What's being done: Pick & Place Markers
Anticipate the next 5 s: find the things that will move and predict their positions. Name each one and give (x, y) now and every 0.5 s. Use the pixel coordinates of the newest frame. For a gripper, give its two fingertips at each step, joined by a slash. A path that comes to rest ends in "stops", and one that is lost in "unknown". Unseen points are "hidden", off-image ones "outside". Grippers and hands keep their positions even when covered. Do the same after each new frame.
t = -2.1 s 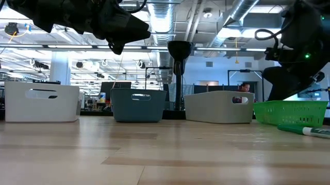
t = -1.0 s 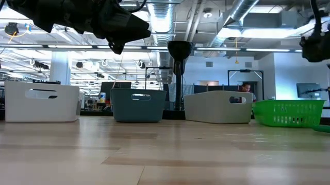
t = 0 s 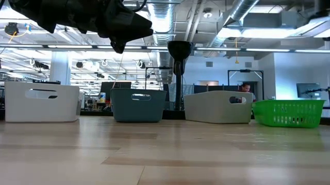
green-capped marker: hidden hidden hidden (299, 117) (248, 85) (210, 61) hidden hidden hidden hidden hidden
robot's left gripper: (152, 31)/(151, 25) (152, 31)/(152, 24) (153, 29)/(152, 22) (153, 29)/(152, 21) (154, 36)/(156, 30) (154, 36)/(156, 30) (155, 35)/(156, 29) (154, 35)/(156, 29) (154, 34)/(155, 29) (104, 11)/(103, 5) (84, 27)/(83, 23)
robot's right gripper: outside outside outside outside/(325, 135) (213, 58)/(212, 59) (200, 59)/(200, 59) (200, 84)/(200, 84) (201, 65)/(201, 65) (222, 30)/(222, 30) (239, 27)/(239, 27) (253, 27)/(253, 27)

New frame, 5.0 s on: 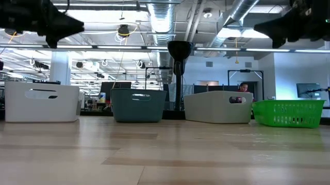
robot's left gripper: (84, 27)/(83, 23) (89, 44)/(88, 40) (90, 51)/(89, 48) (91, 56)/(90, 54) stops
robot's right gripper: (253, 27)/(253, 27) (257, 40)/(257, 40) (257, 45)/(257, 45) stops

